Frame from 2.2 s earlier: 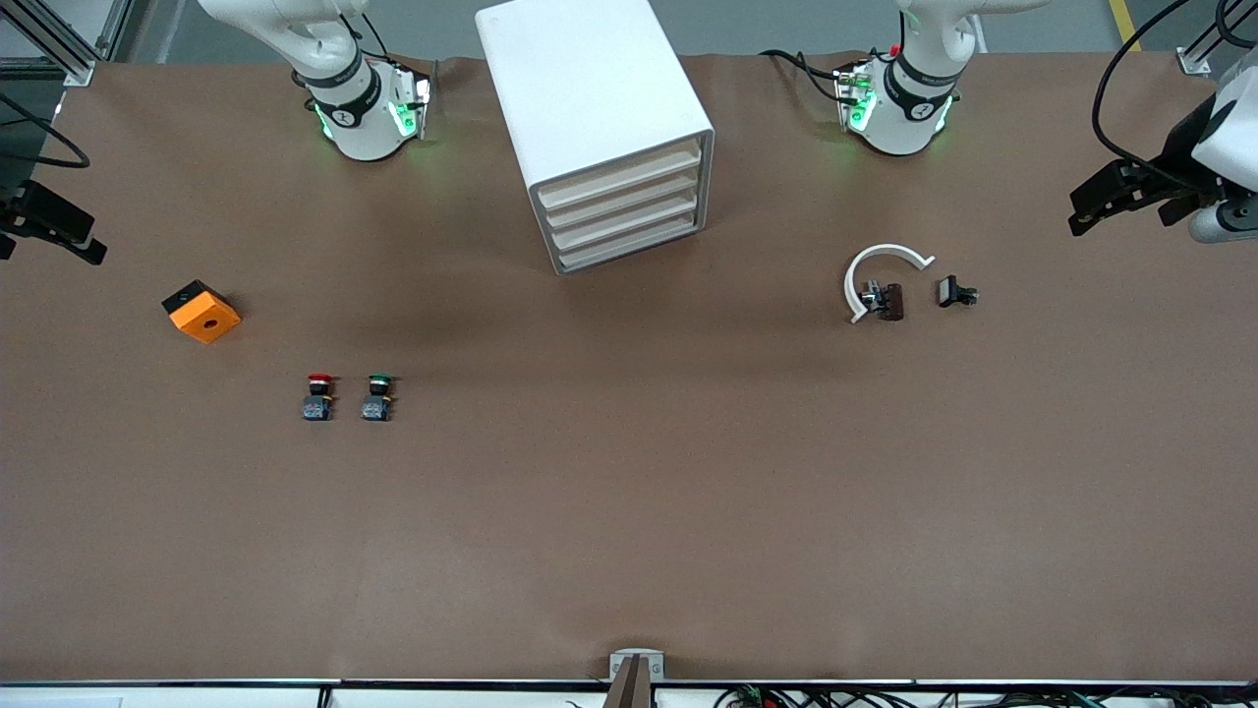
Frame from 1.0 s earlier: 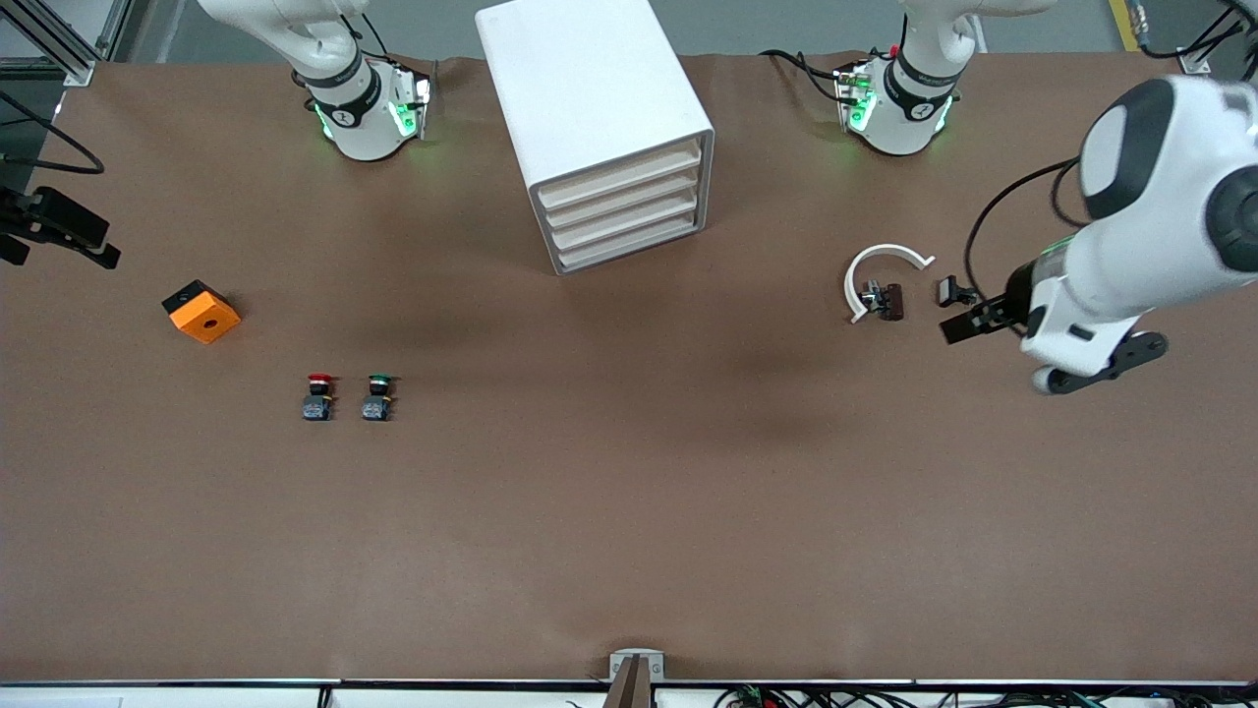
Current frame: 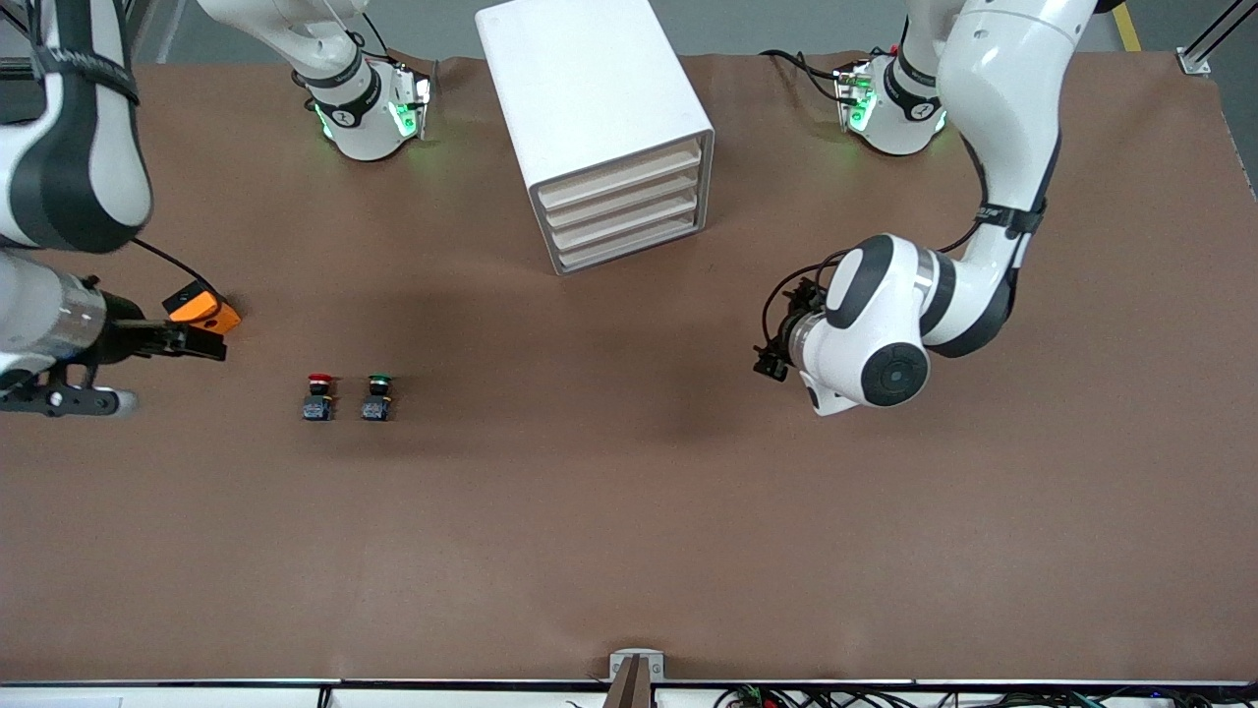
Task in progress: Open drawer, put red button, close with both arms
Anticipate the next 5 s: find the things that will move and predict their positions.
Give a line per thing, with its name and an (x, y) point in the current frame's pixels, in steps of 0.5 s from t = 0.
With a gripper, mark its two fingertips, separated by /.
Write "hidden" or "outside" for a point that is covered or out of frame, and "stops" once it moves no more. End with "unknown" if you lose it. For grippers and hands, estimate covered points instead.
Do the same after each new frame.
red push button: (318, 397) (318, 397) (318, 397) (318, 397) (318, 397) (318, 397) (313, 391) (320, 357) (358, 296) (426, 247) (534, 214)
white cabinet drawer: (603, 151) (603, 151) (603, 151) (603, 151) (603, 151) (603, 151) (606, 158) (616, 176) (627, 198) (636, 216) (642, 230)
robot's left gripper: (759, 347)/(784, 297) (717, 328)/(722, 277) (668, 283)/(669, 235) (640, 252)/(638, 217) (629, 217)/(625, 192) (632, 201)/(629, 190) (634, 202)/(632, 196) (646, 227)/(645, 222) (655, 245)/(653, 240) (668, 268)/(666, 262) (676, 283)/(674, 276)
robot's right gripper: (153, 351)/(221, 354) (225, 382)/(283, 384) (266, 403)/(319, 403) (286, 408)/(337, 406) (309, 409)/(331, 408) (308, 409)/(330, 408) (302, 405)/(325, 404) (296, 374)/(321, 373) (314, 314)/(342, 319) (410, 243)/(436, 256) (508, 212)/(529, 230)

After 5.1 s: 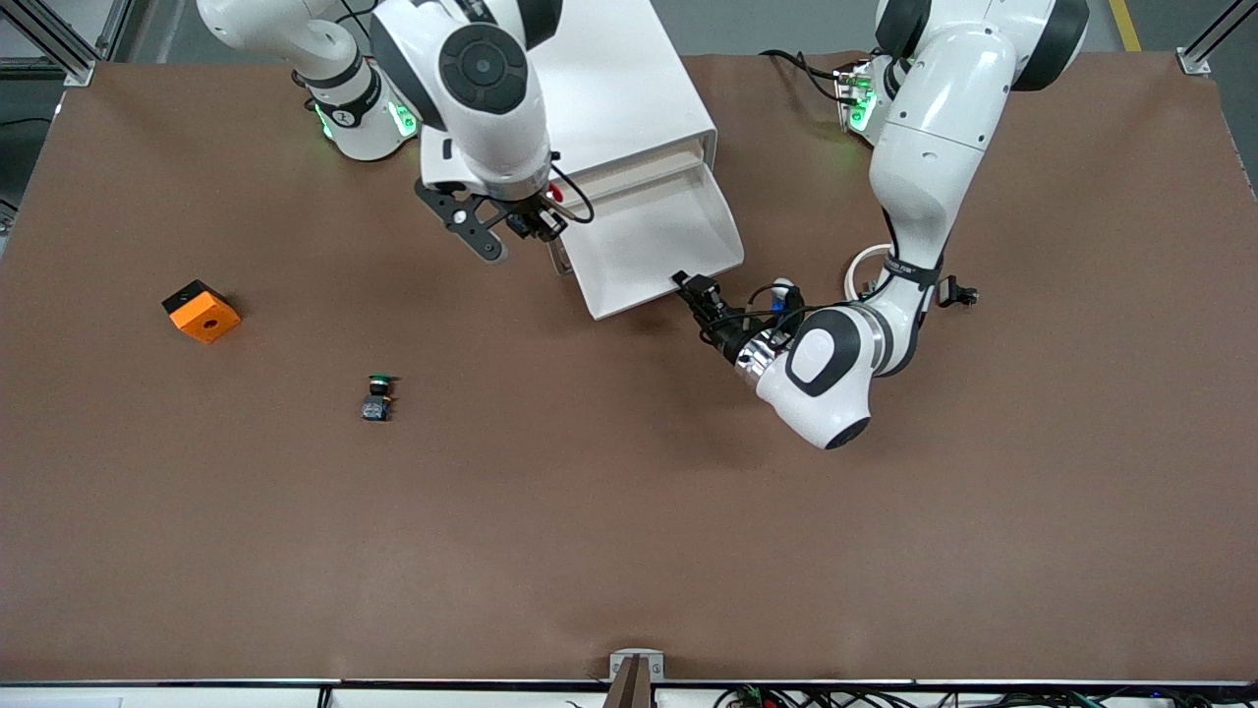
red push button: (546, 210) (577, 224) (608, 237) (637, 250) (637, 250) (637, 250) (637, 250) (637, 250) (620, 213) hidden hidden
white cabinet drawer: (643, 232) (643, 233) (643, 233) (643, 234) (643, 234) (643, 234) (643, 234) (643, 234) (626, 197) (610, 164) (603, 151)
robot's left gripper: (679, 285)/(676, 276) (709, 326)/(699, 290) (781, 386)/(769, 341) (863, 409)/(865, 350) (873, 418)/(901, 362) (797, 398)/(838, 356) (729, 351)/(773, 319) (693, 304)/(739, 279) (663, 263)/(710, 243) (640, 231)/(687, 214) (627, 219)/(673, 201)
robot's right gripper: (516, 210)/(537, 229) (582, 224)/(598, 244) (611, 241)/(625, 261) (620, 248)/(633, 267) (625, 248)/(638, 267) (621, 232)/(652, 273) (620, 202)/(655, 247) (556, 180)/(601, 225) (391, 179)/(454, 211) (217, 216)/(283, 230) (107, 243)/(178, 248)

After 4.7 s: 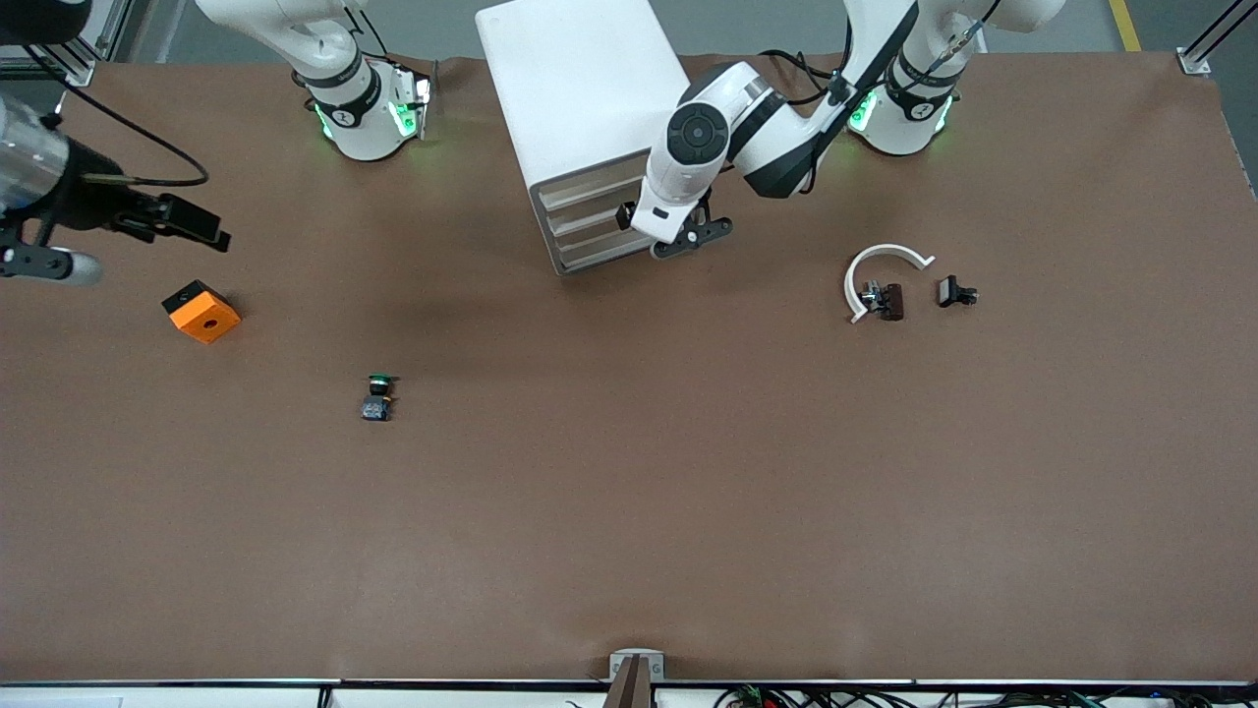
robot's left gripper: (633, 224)/(680, 206) (626, 221)/(672, 203) (668, 289)/(711, 262) (765, 372)/(808, 339) (871, 417)/(921, 387) (963, 405)/(1022, 376) (1059, 354)/(1133, 335) (1096, 268)/(1172, 254) (1071, 237)/(1148, 226) (1074, 221)/(1153, 209) (1066, 218)/(1149, 211)
robot's right gripper: (160, 234)/(228, 242) (90, 240)/(164, 247) (50, 234)/(130, 241) (37, 230)/(119, 238) stops

